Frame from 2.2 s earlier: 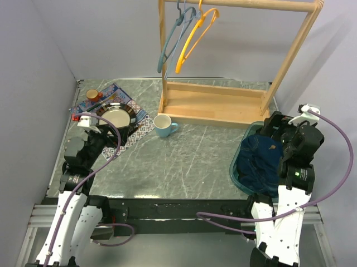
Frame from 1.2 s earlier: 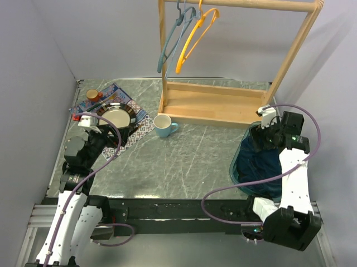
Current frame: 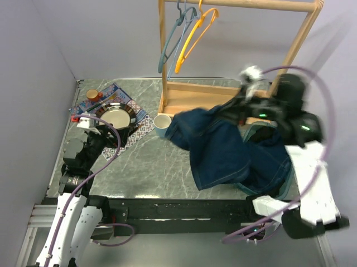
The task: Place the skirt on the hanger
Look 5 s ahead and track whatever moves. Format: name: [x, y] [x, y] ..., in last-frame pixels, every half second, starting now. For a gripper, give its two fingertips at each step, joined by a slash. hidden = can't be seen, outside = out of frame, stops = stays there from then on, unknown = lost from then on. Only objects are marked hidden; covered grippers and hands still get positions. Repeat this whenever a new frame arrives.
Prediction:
dark blue denim skirt: [220, 147] [202, 170] [195, 179] [195, 179] [195, 179] [187, 158] [176, 140] [180, 172] stops
robot's left gripper: [112, 124]/[129, 127] [116, 126]/[132, 128] [154, 159]/[165, 158] [155, 178]/[169, 175] [160, 182]/[167, 180] [159, 168]/[160, 168] [155, 153]/[156, 153] [152, 188]/[158, 187] [147, 179]/[160, 176] [143, 180]/[157, 177] [147, 179]/[155, 177]
robot's right gripper: [214, 113]/[215, 111] [191, 168]/[192, 157] [196, 157]/[200, 145] [183, 150]/[186, 137] [185, 150]/[186, 146] [192, 130]/[192, 130] [211, 146]/[211, 146] [211, 167]/[212, 154] [185, 154]/[186, 141] [183, 151]/[181, 137] [180, 152]/[178, 139]

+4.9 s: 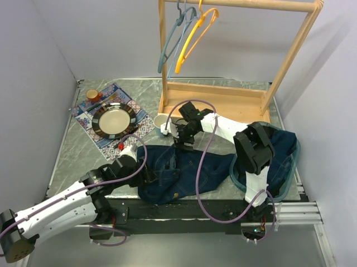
dark blue denim skirt: [181, 172] [181, 172] [181, 173] [181, 173] [181, 173] [181, 174] [182, 175] [184, 146] [178, 126] [181, 165] [181, 175]
robot's left gripper: [146, 179]/[156, 177] [149, 180]/[154, 178] [148, 180]/[162, 177] [151, 179]/[168, 177] [148, 177]/[166, 176] [149, 182]/[159, 182] [153, 191]/[153, 191] [144, 145]/[144, 145] [118, 104]/[118, 104] [127, 114]/[127, 114] [137, 136]/[137, 136]
robot's right gripper: [182, 153]/[180, 139] [183, 149]/[183, 149] [207, 164]/[207, 164] [208, 166]/[208, 166] [207, 167]/[207, 167] [208, 167]/[208, 167] [210, 164]/[210, 164] [217, 126]/[217, 126] [234, 100]/[234, 100] [233, 121]/[233, 121] [212, 130]/[212, 130]

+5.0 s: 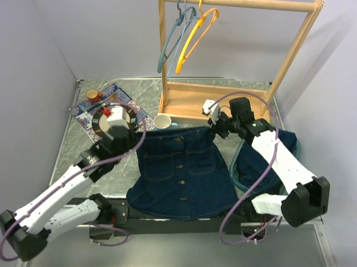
dark blue denim skirt: [181, 175] [183, 183] stops
orange plastic hanger: [197, 34] [196, 34] [197, 34] [197, 34] [196, 34] [197, 34] [198, 33] [201, 35] [207, 48] [198, 108] [181, 156]
robot's left gripper: [136, 134]/[136, 134] [144, 154]/[144, 154] [137, 172]/[150, 170] [144, 120]/[159, 127] [127, 135]/[144, 141] [111, 144]/[128, 145] [113, 144]/[131, 145] [113, 144]/[130, 145] [118, 142]/[135, 147] [134, 125]/[147, 149] [150, 131]/[153, 157]
robot's right gripper: [212, 129]/[212, 129] [218, 157]/[218, 157] [222, 177]/[220, 162] [202, 132]/[210, 119] [193, 54]/[205, 54] [181, 49]/[189, 53] [181, 45]/[182, 45] [191, 43]/[192, 43] [199, 69]/[199, 69] [213, 149]/[213, 149] [210, 184]/[210, 183]

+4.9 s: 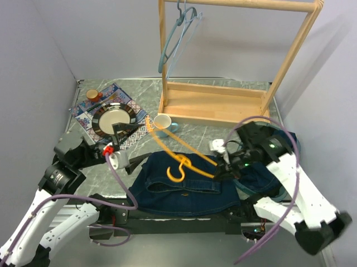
orange plastic hanger: [181, 154] [180, 165] [180, 172] [184, 170] [186, 172] [184, 180] [177, 186] [173, 187] [172, 187] [173, 184] [175, 181]
robot's left gripper: [145, 125]/[152, 152] [149, 147]/[150, 170] [155, 169]/[155, 170] [165, 165]/[166, 167] [169, 168]/[169, 169] [152, 154]/[162, 165] [149, 164]/[157, 169] [148, 177]/[158, 176] [141, 188]/[155, 187] [150, 182]/[151, 182] [141, 158]/[142, 158]
robot's right gripper: [212, 179]/[212, 179] [205, 181]/[205, 180] [205, 180]/[204, 179] [198, 168]/[195, 159] [193, 164]/[193, 164] [196, 176]/[196, 175] [180, 180]/[181, 180] [178, 184]/[179, 183] [178, 183]/[178, 182] [180, 180]/[180, 179] [187, 168]/[187, 167]

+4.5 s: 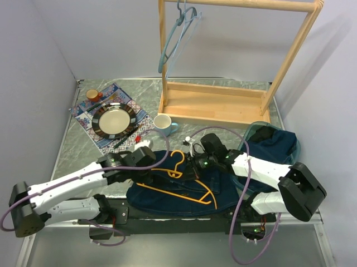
dark blue denim skirt: [184, 185] [182, 186] [180, 187] [178, 187] [178, 187] [178, 187] [178, 187] [178, 187] [178, 188] [178, 187] [182, 176]
orange plastic hanger: [173, 183] [175, 181] [177, 179] [178, 177] [178, 177] [177, 179] [177, 178] [178, 177] [180, 170] [182, 165] [186, 154]
robot's left gripper: [151, 179]/[151, 179] [139, 158]/[139, 158] [127, 171]/[135, 168] [139, 155]/[153, 155] [185, 176]/[194, 182] [188, 184]/[196, 190] [190, 187]/[191, 188] [189, 176]/[189, 176] [189, 158]/[189, 158] [189, 148]/[189, 148] [185, 167]/[185, 167]
robot's right gripper: [181, 179]/[181, 178] [188, 167]/[188, 167] [188, 172]/[189, 171] [186, 174]/[187, 173] [186, 174]/[187, 173] [186, 175]/[187, 174] [186, 176]/[187, 175] [187, 174]/[187, 173] [184, 169]/[185, 169] [185, 165]/[186, 164] [190, 148]/[190, 147]

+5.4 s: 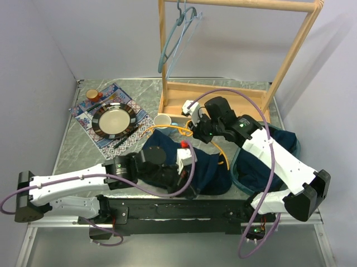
dark blue denim skirt: [184, 163] [190, 158] [196, 156] [200, 156] [201, 157] [205, 154] [211, 159] [213, 174] [198, 184] [181, 179] [209, 159]
orange plastic hanger: [189, 141] [196, 137] [203, 134] [206, 134] [208, 131] [214, 129] [217, 137] [214, 153] [200, 163] [180, 161] [213, 140]
robot's left gripper: [196, 195]/[196, 195] [193, 205]/[194, 216] [149, 143]/[165, 152] [152, 135]/[164, 139] [162, 148]/[162, 148] [164, 158]/[164, 158] [145, 138]/[159, 152] [190, 143]/[194, 159] [192, 163]/[192, 164] [171, 159]/[171, 161] [157, 141]/[166, 156]
robot's right gripper: [194, 136]/[195, 135] [202, 130]/[203, 128] [213, 130]/[214, 129] [216, 131]/[217, 130] [222, 125]/[223, 124] [224, 123]/[225, 122] [225, 131]/[226, 129] [220, 149]/[220, 148] [217, 160]/[217, 153] [209, 167]/[207, 161] [225, 156]/[226, 155]

